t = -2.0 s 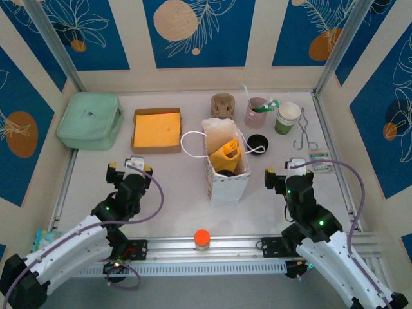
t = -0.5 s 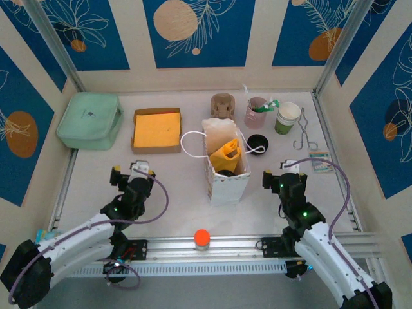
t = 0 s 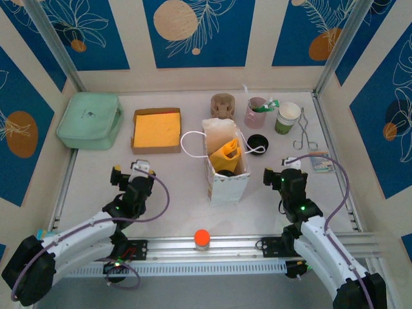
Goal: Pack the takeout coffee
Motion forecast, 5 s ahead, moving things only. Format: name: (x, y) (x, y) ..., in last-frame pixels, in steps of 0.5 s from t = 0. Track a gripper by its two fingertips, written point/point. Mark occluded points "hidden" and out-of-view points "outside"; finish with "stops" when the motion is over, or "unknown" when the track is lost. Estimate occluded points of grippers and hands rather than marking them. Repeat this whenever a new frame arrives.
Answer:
robot's left gripper: (119, 167)/(143, 169) (118, 166)/(142, 168) (118, 165)/(142, 167) (119, 161)/(143, 163) (120, 159)/(144, 161) (121, 157)/(144, 158) (121, 155)/(144, 156) (120, 152)/(143, 152) (117, 151)/(141, 151) stops
robot's right gripper: (272, 170)/(296, 172) (273, 168)/(297, 172) (273, 168)/(297, 171) (273, 163)/(296, 167) (274, 161)/(297, 165) (274, 160)/(297, 165) (273, 161)/(296, 165) (273, 157)/(296, 161) (273, 155)/(295, 159) stops

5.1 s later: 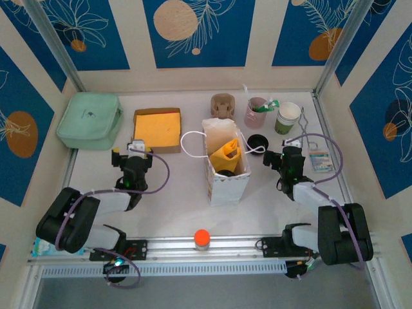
robot's left gripper: (118, 149)/(142, 148) (117, 148)/(141, 146) (117, 147)/(141, 146) (117, 147)/(141, 146) (117, 149)/(141, 147) (116, 150)/(140, 149) (110, 152)/(134, 148) (110, 153)/(133, 149) (114, 153)/(138, 151) (125, 151)/(148, 154) (121, 143)/(144, 144)
robot's right gripper: (272, 153)/(294, 157) (272, 152)/(294, 155) (271, 150)/(294, 154) (270, 147)/(292, 150) (270, 146)/(292, 149) (270, 144)/(292, 147) (270, 143)/(292, 146) (271, 144)/(293, 148) (258, 153)/(280, 150) (257, 149)/(279, 146) (263, 142)/(284, 141)

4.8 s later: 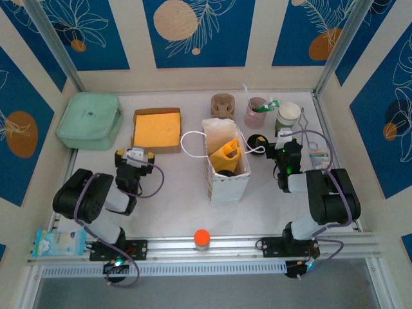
robot's left gripper: (124, 150)/(147, 152) (120, 145)/(142, 145) stops

